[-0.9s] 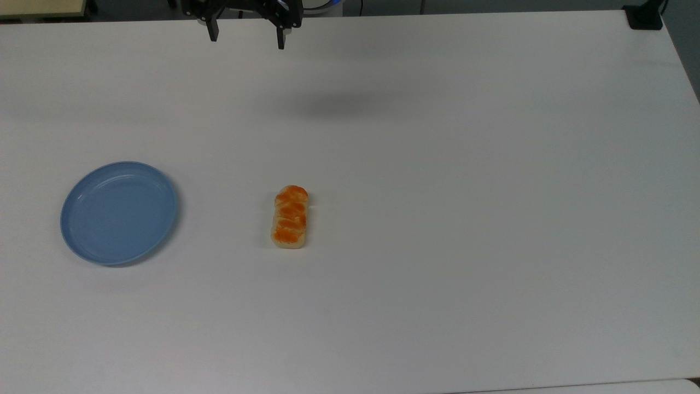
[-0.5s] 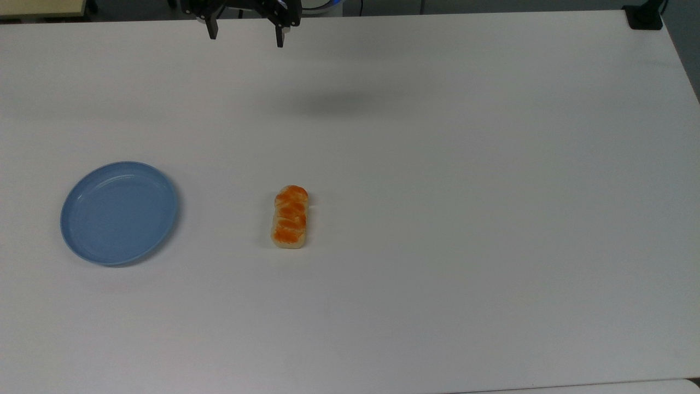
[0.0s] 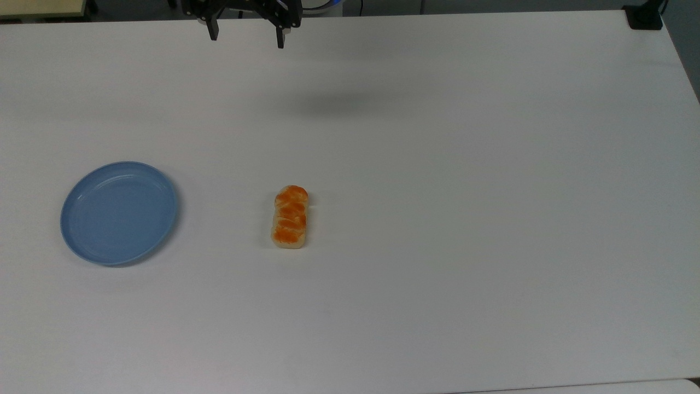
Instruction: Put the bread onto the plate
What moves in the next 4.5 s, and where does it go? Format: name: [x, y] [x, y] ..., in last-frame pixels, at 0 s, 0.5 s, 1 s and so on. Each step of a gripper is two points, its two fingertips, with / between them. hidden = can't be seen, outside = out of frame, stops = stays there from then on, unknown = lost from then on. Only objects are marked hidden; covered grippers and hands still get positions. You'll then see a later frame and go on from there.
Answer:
golden bread roll: [291, 217] [291, 217] [291, 217] [291, 217] [296, 219] [242, 215] [149, 199] [124, 211] stops
gripper: [218, 38]/[278, 44] [228, 98]/[285, 103] [256, 173]/[308, 175] [272, 209]/[320, 213] [286, 223]/[310, 225] [258, 222]/[271, 224] [137, 201]/[154, 201] [110, 215]/[138, 215] [97, 216]/[151, 217] [183, 152]/[240, 161]

